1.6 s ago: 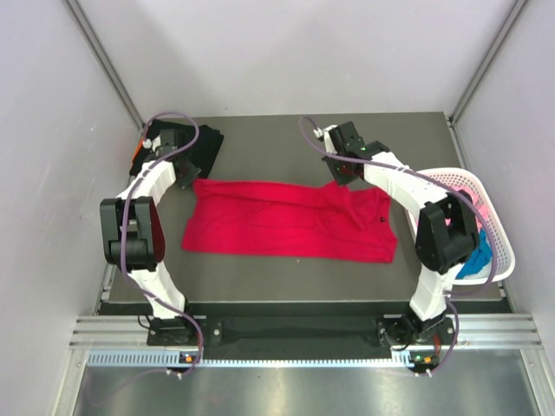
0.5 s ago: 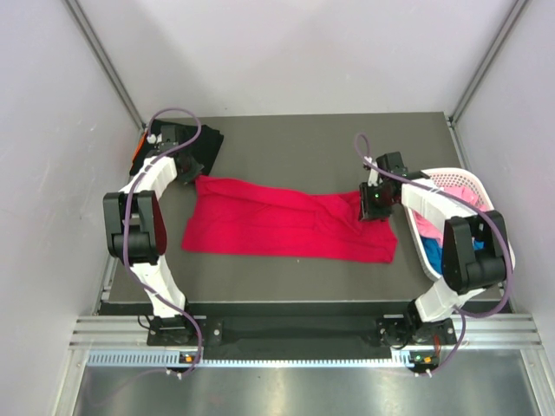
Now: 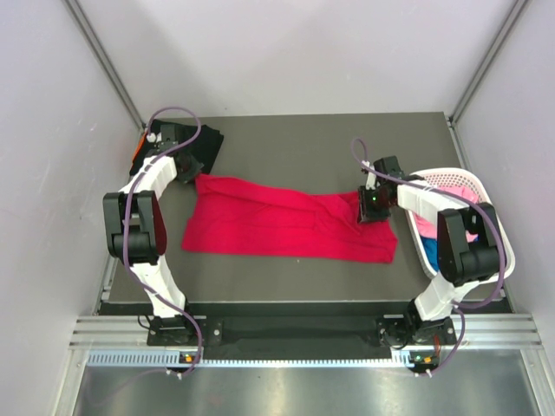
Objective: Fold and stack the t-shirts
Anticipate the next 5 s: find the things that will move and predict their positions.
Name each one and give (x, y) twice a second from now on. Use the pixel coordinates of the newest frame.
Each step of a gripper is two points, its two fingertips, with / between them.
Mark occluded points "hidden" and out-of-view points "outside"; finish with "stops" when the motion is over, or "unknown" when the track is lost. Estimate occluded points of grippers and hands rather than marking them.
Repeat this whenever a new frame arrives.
red t-shirt: (290, 222) (290, 221) (290, 220) (290, 212) stops
robot's left gripper: (197, 175)/(197, 175) (197, 173)/(197, 173) (197, 169)/(197, 169) (201, 163)/(201, 163) (199, 157)/(199, 157) (197, 154)/(197, 154) (198, 155)/(198, 155) stops
robot's right gripper: (359, 222)/(365, 222) (359, 225)/(366, 225) (367, 218)/(367, 218) (377, 173)/(377, 173) (379, 160)/(379, 160) (369, 165)/(369, 165) (366, 152)/(373, 153) (364, 161)/(372, 165) (365, 158)/(365, 158) (365, 148)/(365, 148) (367, 158)/(374, 163)

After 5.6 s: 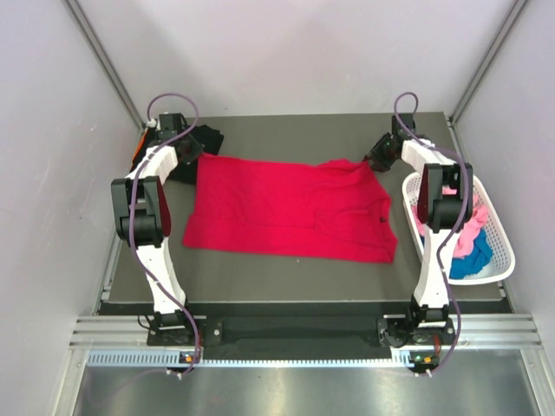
red t-shirt: (289, 210) (289, 210) (290, 209) (291, 206) (292, 205) (291, 208) (291, 214) (291, 219) stops
robot's left gripper: (201, 153)/(201, 153) (201, 154)/(201, 154) (200, 154)/(200, 154) (200, 153)/(200, 153) (197, 155)/(197, 155) (202, 158)/(202, 158) (198, 174)/(198, 174) (194, 186)/(194, 186) (193, 196)/(193, 196) (193, 206)/(193, 206) (191, 208)/(191, 208)
robot's right gripper: (364, 162)/(370, 168) (365, 157)/(365, 157) (365, 150)/(365, 150) (363, 122)/(363, 122) (363, 134)/(363, 134) (368, 145)/(368, 145) (372, 166)/(372, 166) (374, 184)/(374, 184) (376, 194)/(376, 194) (376, 203)/(376, 203) (377, 207)/(377, 207)

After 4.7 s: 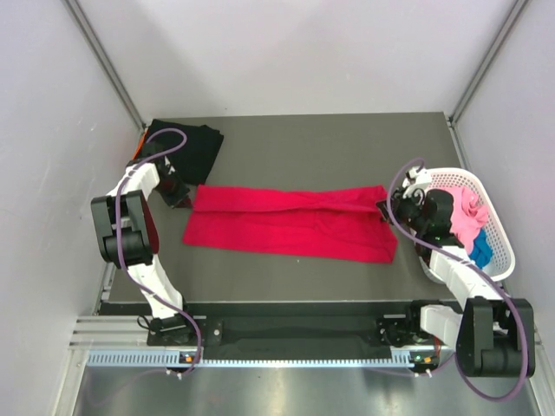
robot's left gripper: (192, 206)/(192, 206) (191, 210)/(191, 210) (188, 210)/(188, 210) (185, 210)/(187, 208) (213, 187)/(217, 185) (289, 202)/(291, 201) (301, 220)/(303, 219) (307, 222)/(309, 222) (317, 198)/(321, 198) (318, 208)/(322, 208) (320, 209)/(323, 209)
robot's right gripper: (378, 202)/(378, 202) (373, 213)/(373, 213) (371, 228)/(371, 228) (371, 233)/(372, 233) (366, 212)/(371, 214) (356, 219)/(363, 221) (363, 224)/(369, 225) (364, 226)/(373, 227) (367, 234)/(378, 236) (370, 236)/(374, 237) (374, 228)/(374, 228)

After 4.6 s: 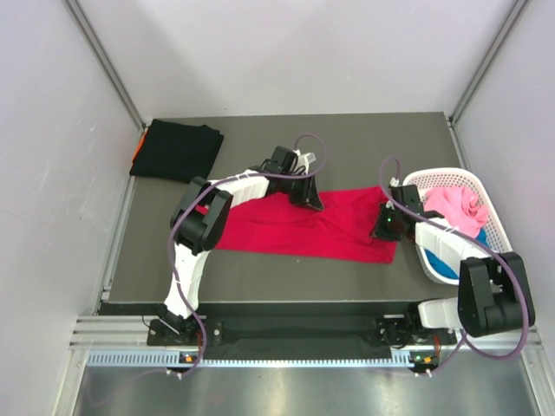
robot's left gripper: (320, 209)/(323, 209) (320, 209)/(323, 209) (318, 211)/(321, 211) (319, 210)/(322, 210) (318, 210)/(321, 210) (318, 210)/(321, 210) (313, 210)/(317, 210) (308, 210)/(312, 209) (307, 210)/(311, 210) (297, 208)/(301, 208) (259, 193)/(263, 192)
robot's right gripper: (372, 235)/(372, 235) (374, 230)/(374, 230) (368, 233)/(368, 233) (363, 237)/(363, 237) (357, 240)/(357, 240) (351, 243)/(351, 243) (352, 243)/(352, 243) (351, 243)/(351, 243) (351, 250)/(351, 250) (349, 220)/(360, 222) (377, 195)/(384, 197)

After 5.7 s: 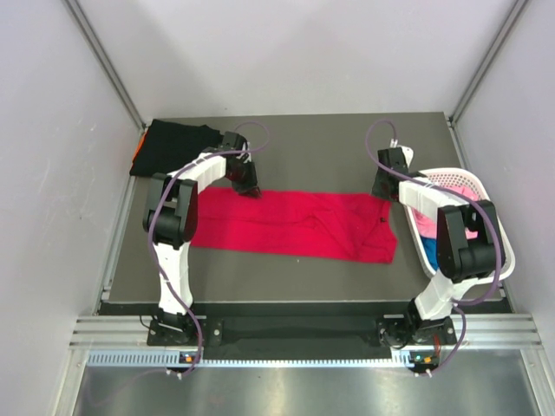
robot's left gripper: (256, 197)/(259, 196) (256, 197)/(259, 196) (254, 197)/(257, 196) (250, 196)/(253, 195) (269, 187)/(275, 186) (308, 202)/(313, 202) (316, 210)/(320, 209) (323, 210)/(327, 210) (320, 217)/(324, 217) (317, 215)/(322, 215) (318, 211)/(324, 211)
robot's right gripper: (379, 193)/(386, 195) (380, 195)/(386, 197) (387, 195)/(387, 195) (388, 194)/(389, 194) (383, 185)/(393, 187) (353, 248)/(364, 249) (350, 248)/(362, 248) (357, 248)/(357, 248) (359, 241)/(359, 241) (361, 239)/(361, 239) (362, 237)/(362, 237)

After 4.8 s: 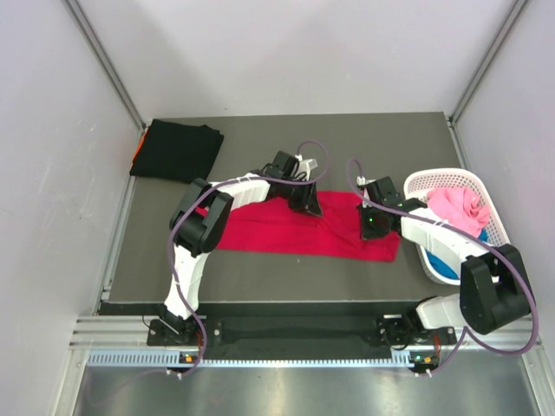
robot's left gripper: (317, 215)/(322, 215) (323, 205)/(328, 206) (326, 211)/(331, 212) (329, 212)/(329, 212) (321, 215)/(321, 215) (321, 213)/(321, 213) (310, 209)/(314, 209) (288, 200)/(292, 199) (204, 199)/(209, 195) (187, 218)/(196, 212) (193, 218)/(193, 218)
robot's right gripper: (363, 236)/(363, 236) (361, 237)/(361, 237) (360, 237)/(360, 237) (362, 236)/(362, 236) (365, 236)/(365, 236) (365, 238)/(365, 238) (369, 233)/(374, 233) (361, 239)/(363, 239) (360, 229)/(366, 230) (356, 222)/(362, 223) (356, 220)/(362, 221)

